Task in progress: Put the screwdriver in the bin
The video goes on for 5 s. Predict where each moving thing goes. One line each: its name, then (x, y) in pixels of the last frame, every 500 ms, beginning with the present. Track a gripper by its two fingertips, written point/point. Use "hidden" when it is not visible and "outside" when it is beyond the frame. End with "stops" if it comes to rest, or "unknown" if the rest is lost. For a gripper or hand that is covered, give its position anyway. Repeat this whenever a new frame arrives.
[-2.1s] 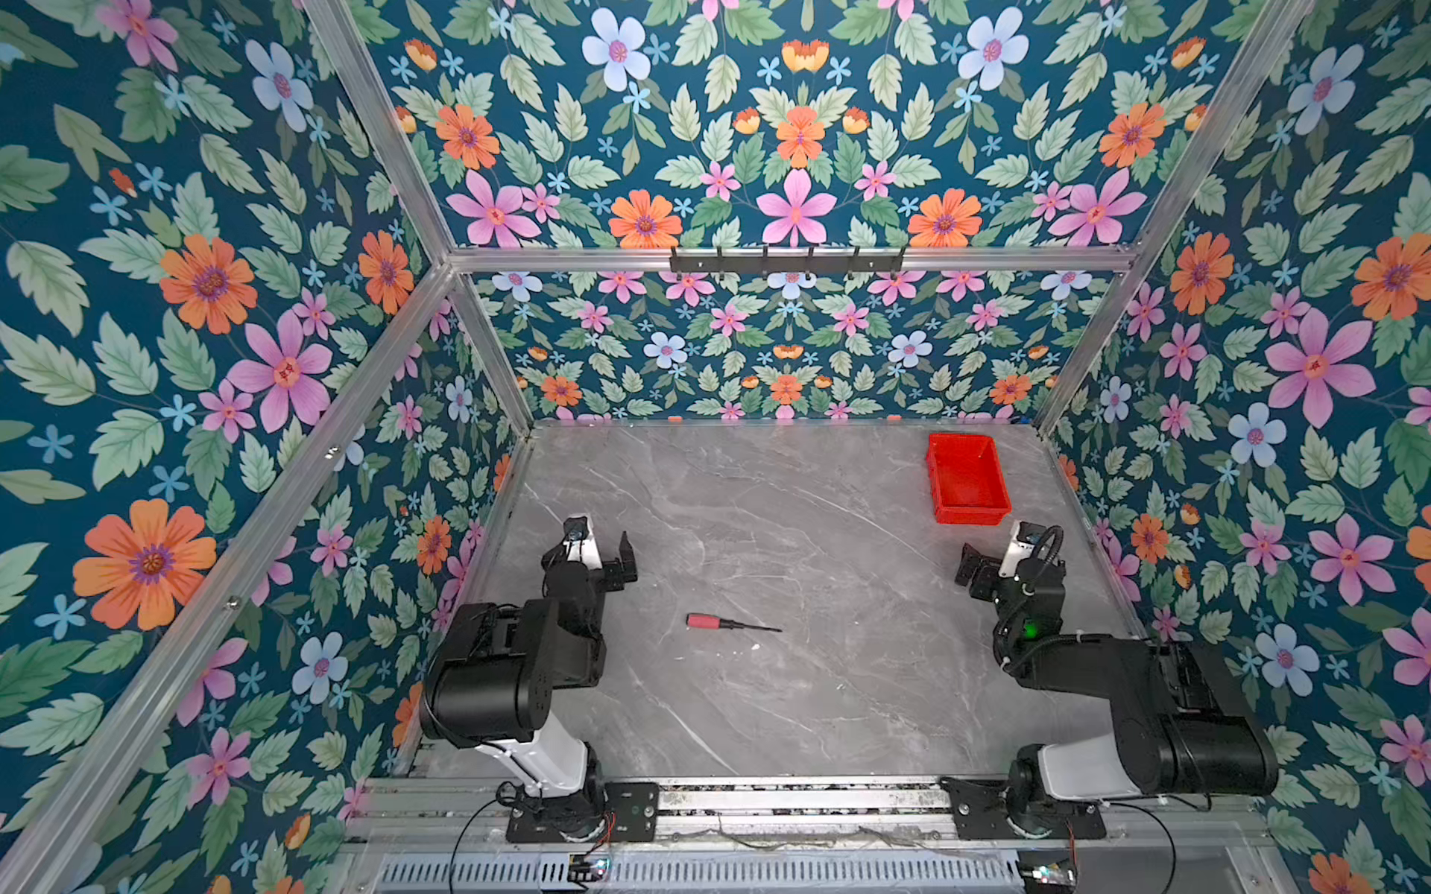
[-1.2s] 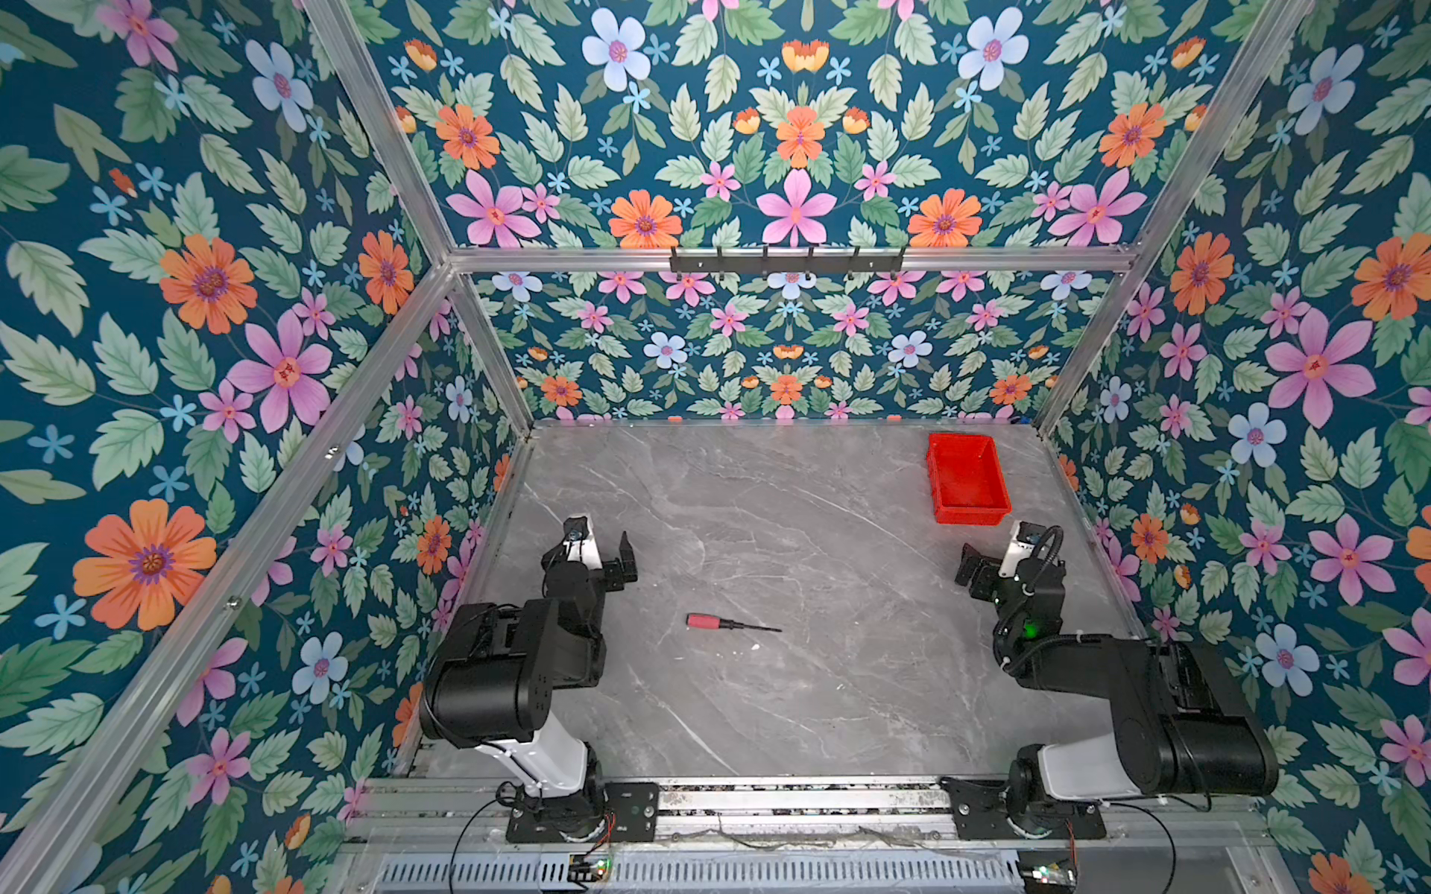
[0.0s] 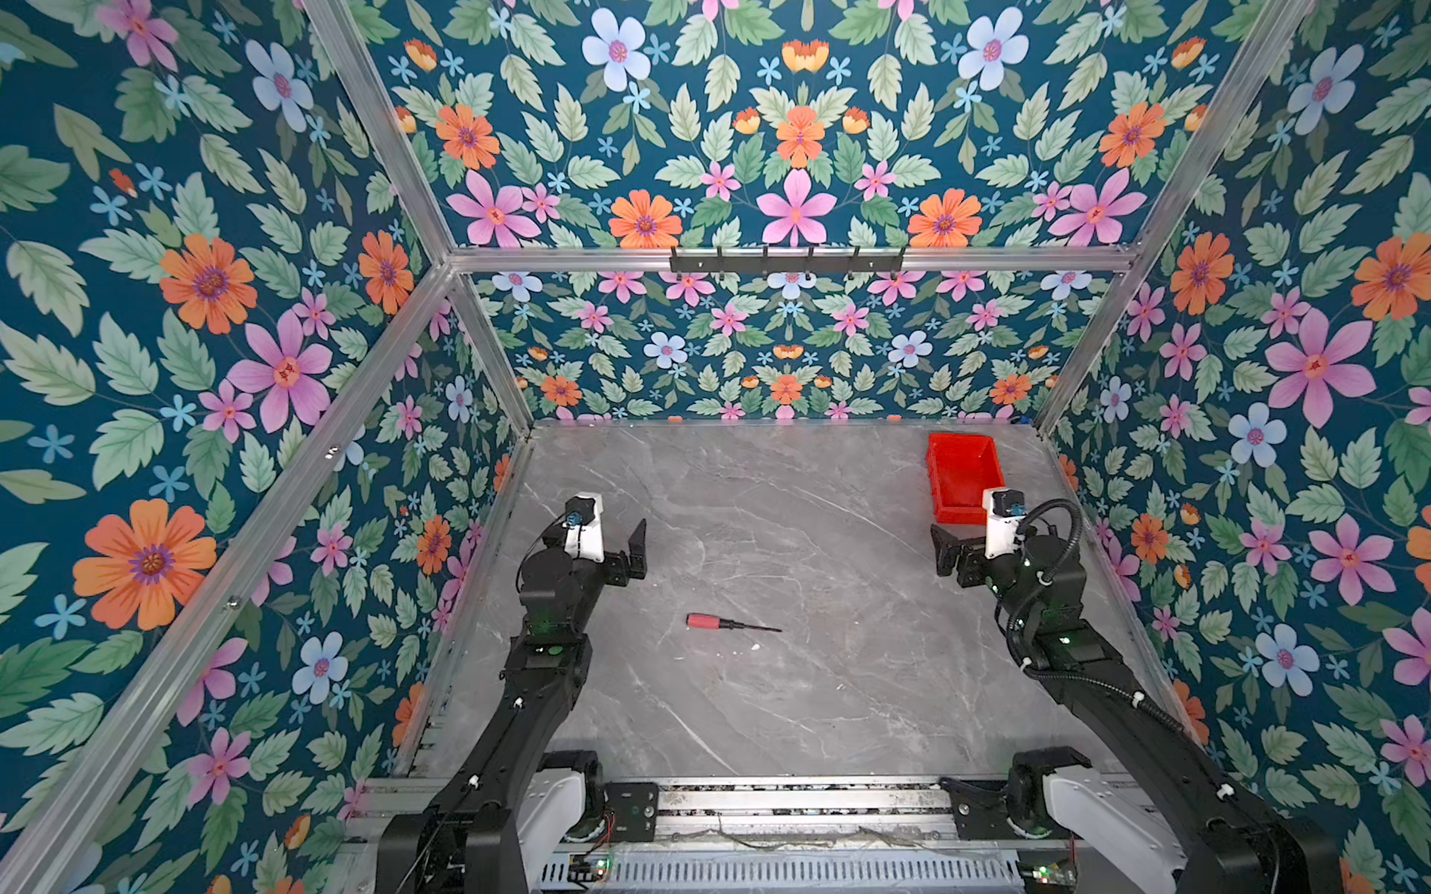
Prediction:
red-handled screwdriver: (729, 624) (729, 624) (729, 624) (729, 624) (730, 622) (740, 613) (759, 596) (789, 561) (849, 533) (914, 513) (972, 504)
left gripper: (644, 519)/(572, 521) (669, 552)/(614, 528) (681, 608)/(649, 562) (677, 640)/(642, 586) (677, 648)/(644, 592) (679, 640)/(645, 585) (696, 622)/(660, 569) (731, 601)/(695, 550) (785, 586)/(749, 535) (839, 569)/(806, 518) (898, 564)/(863, 511)
right gripper: (932, 525)/(993, 521) (840, 552)/(882, 526) (744, 603)/(768, 564) (710, 625)/(730, 600) (707, 620)/(722, 603) (713, 612)/(724, 597) (733, 591)/(745, 579) (767, 550)/(780, 539) (828, 516)/(844, 507) (898, 491)/(914, 486) (962, 478)/(978, 478)

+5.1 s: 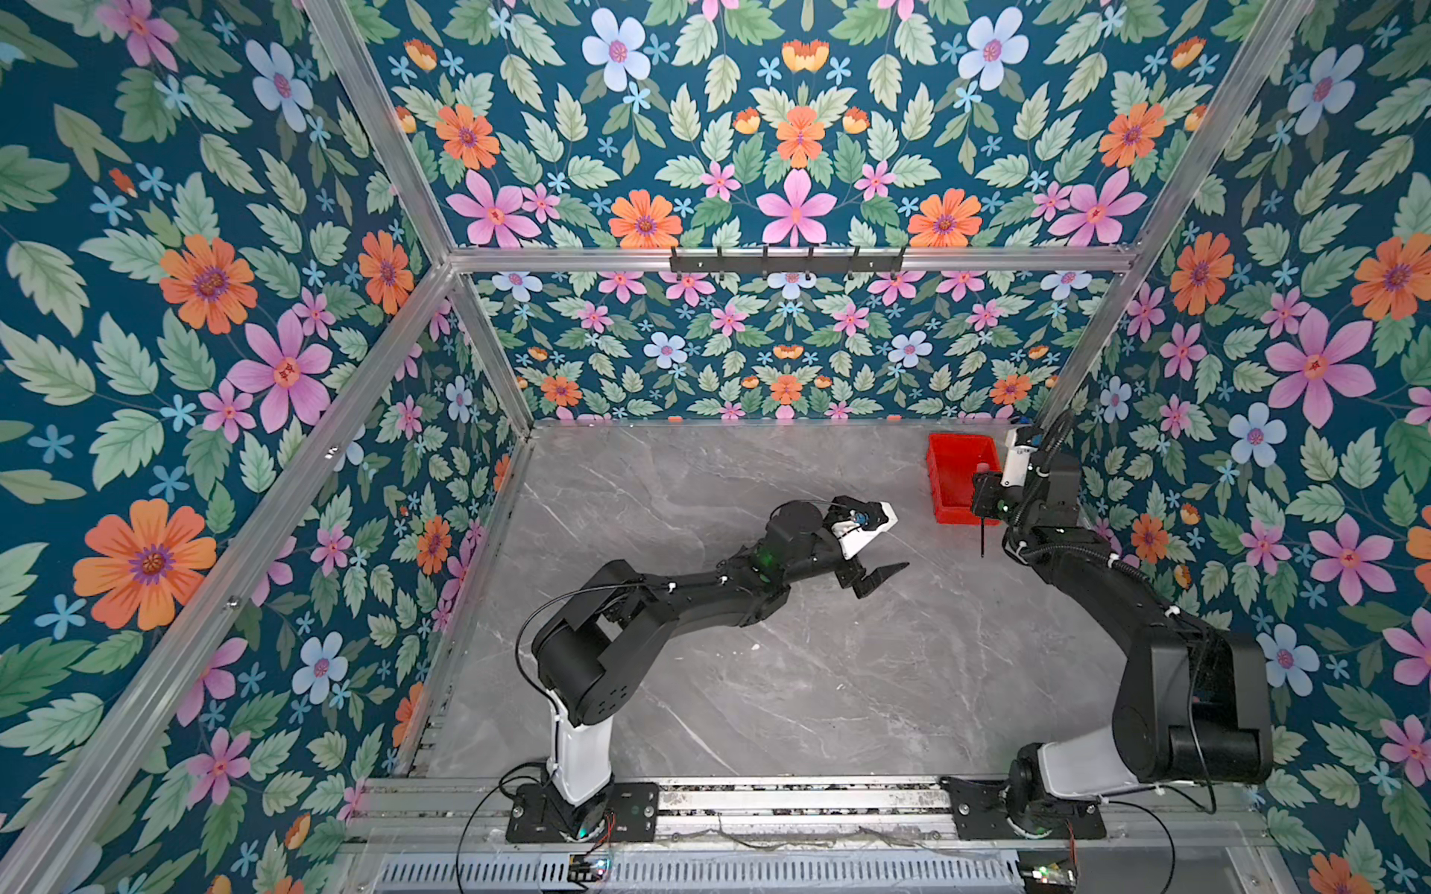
red-handled screwdriver: (984, 503) (974, 473) (967, 457) (963, 471) (957, 483) stops
left gripper: (910, 563)/(874, 510) (910, 569)/(876, 514) (909, 572)/(876, 516) (904, 571)/(870, 515) (865, 553)/(827, 502) (760, 524)/(712, 491) (650, 525)/(594, 516) (613, 523)/(550, 527) (612, 539)/(549, 545) stops
right gripper: (975, 476)/(991, 476) (968, 456)/(982, 455) (962, 447)/(976, 445) (958, 460)/(976, 455) (956, 468)/(987, 459) (959, 485)/(1005, 478) (971, 525)/(1024, 525) (973, 525)/(1026, 525) (963, 538)/(1019, 538) stops

